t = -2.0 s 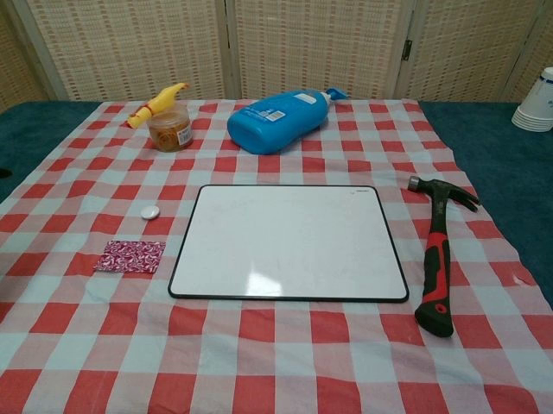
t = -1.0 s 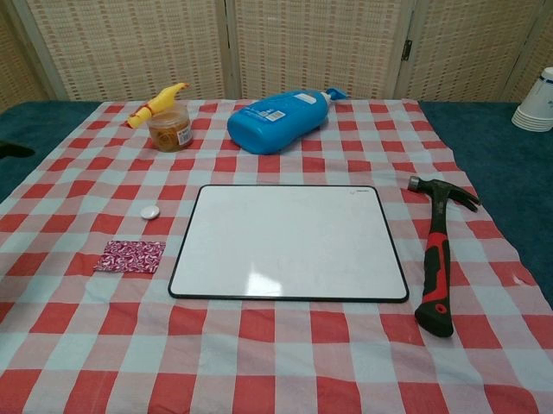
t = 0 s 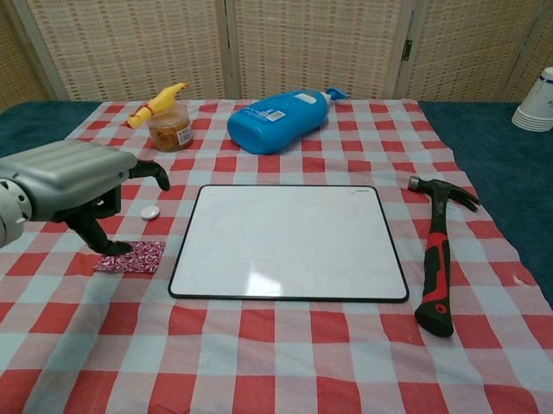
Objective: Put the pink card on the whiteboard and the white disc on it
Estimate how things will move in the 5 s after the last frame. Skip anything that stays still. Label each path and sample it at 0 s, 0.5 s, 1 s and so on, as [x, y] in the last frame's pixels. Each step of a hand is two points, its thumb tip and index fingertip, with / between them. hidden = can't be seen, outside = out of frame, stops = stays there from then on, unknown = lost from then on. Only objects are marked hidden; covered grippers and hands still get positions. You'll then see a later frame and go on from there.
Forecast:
pink patterned card: [130, 257] [130, 257] [130, 257] [130, 257] [130, 257] [130, 257] [129, 258] [129, 257] [152, 234] [227, 222] [273, 233]
robot hand: [130, 248]/[166, 189] [123, 265]/[151, 211] [118, 273]/[142, 223] [121, 279]/[141, 231] [122, 277]/[140, 232] [123, 277]/[140, 235] [125, 278]/[138, 241] [125, 276]/[137, 240] [145, 252]/[159, 217] [221, 240]/[233, 206] [267, 250]/[276, 216]

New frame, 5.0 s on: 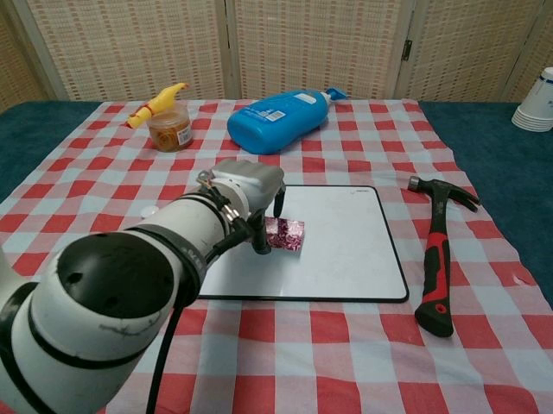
small white disc: [150, 212] [150, 212] [150, 212] [150, 212] [150, 212] [150, 212] [150, 212] [156, 209] [195, 200] [263, 214] [281, 230]
robot hand: [267, 250]/[276, 216] [266, 240]/[280, 194] [191, 203]/[199, 176] [162, 213]/[169, 188] [153, 218]/[158, 196] [150, 222]/[155, 202] [147, 224]/[151, 205] [153, 220]/[156, 201] [192, 211]/[195, 192] [258, 228]/[262, 207] [273, 243]/[280, 222]

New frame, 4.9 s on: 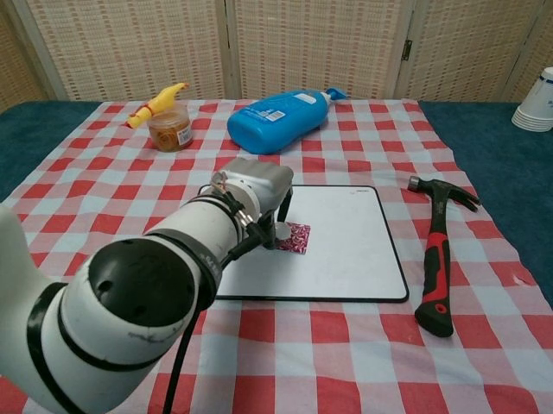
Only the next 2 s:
robot hand: [273, 244]/[280, 223] [275, 240]/[280, 219] [272, 241]/[279, 214] [228, 194]/[233, 171] [89, 221]/[106, 156]

